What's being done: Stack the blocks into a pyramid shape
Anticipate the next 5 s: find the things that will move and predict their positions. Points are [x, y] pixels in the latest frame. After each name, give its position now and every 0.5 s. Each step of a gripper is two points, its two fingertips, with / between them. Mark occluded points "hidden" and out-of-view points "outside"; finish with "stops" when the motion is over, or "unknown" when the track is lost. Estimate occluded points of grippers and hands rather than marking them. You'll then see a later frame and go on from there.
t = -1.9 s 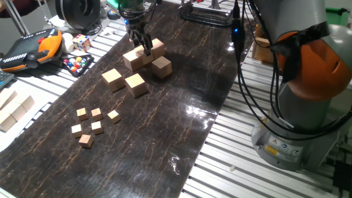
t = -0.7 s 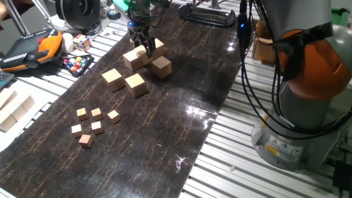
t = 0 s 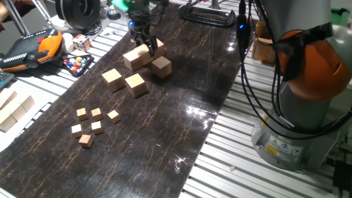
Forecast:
large wooden cube: [162, 67] [162, 67] [162, 67] [162, 67] [162, 67] [160, 65] [156, 53] [153, 47] [151, 44] stops
gripper: [138, 45]/[151, 55] [150, 47]/[163, 58] [154, 54]/[166, 65] [155, 58]/[167, 68] [154, 60]/[167, 70] [155, 61]/[165, 68] [152, 50]/[161, 57] [149, 40]/[158, 47] stops

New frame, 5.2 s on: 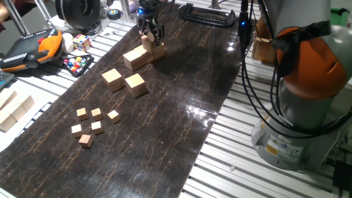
gripper: [146, 38]/[156, 44] [145, 35]/[154, 42] [144, 35]/[153, 42] [143, 35]/[152, 42] [143, 36]/[151, 42] [143, 36]/[151, 42] [143, 36]/[151, 43] [143, 36]/[151, 43] [144, 36]/[151, 43] [143, 35]/[152, 43] [143, 30]/[154, 40]

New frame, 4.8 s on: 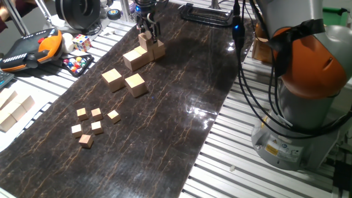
gripper: [143, 33]/[153, 42] [143, 28]/[154, 38] [142, 30]/[152, 41] [140, 36]/[153, 47] [139, 41]/[154, 50] [138, 48]/[154, 56] [138, 54]/[153, 61] [142, 58]/[150, 60] [146, 59]/[146, 59] [142, 63]/[142, 63] [138, 67]/[138, 67]

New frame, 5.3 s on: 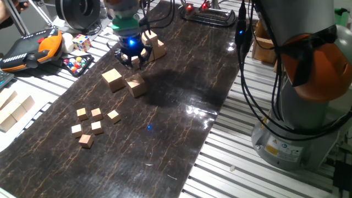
large wooden cube: [136, 85] [136, 85] [136, 85] [136, 85] [136, 85] [137, 85] [137, 83] [136, 71] [136, 54] [135, 51] [134, 49]
gripper: [134, 69]/[139, 68] [128, 75]/[142, 71] [124, 80]/[144, 71] [124, 83]/[143, 74] [124, 85]/[143, 77] [124, 87]/[143, 78] [128, 86]/[142, 80] [128, 73]/[143, 68] [128, 54]/[144, 52] [127, 50]/[143, 50] [126, 48]/[142, 49]

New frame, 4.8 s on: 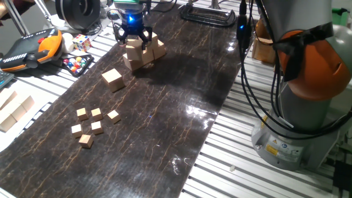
gripper: [127, 48]/[142, 49] [127, 47]/[142, 49] [129, 45]/[143, 48] [130, 44]/[143, 49] [131, 43]/[142, 50] stops

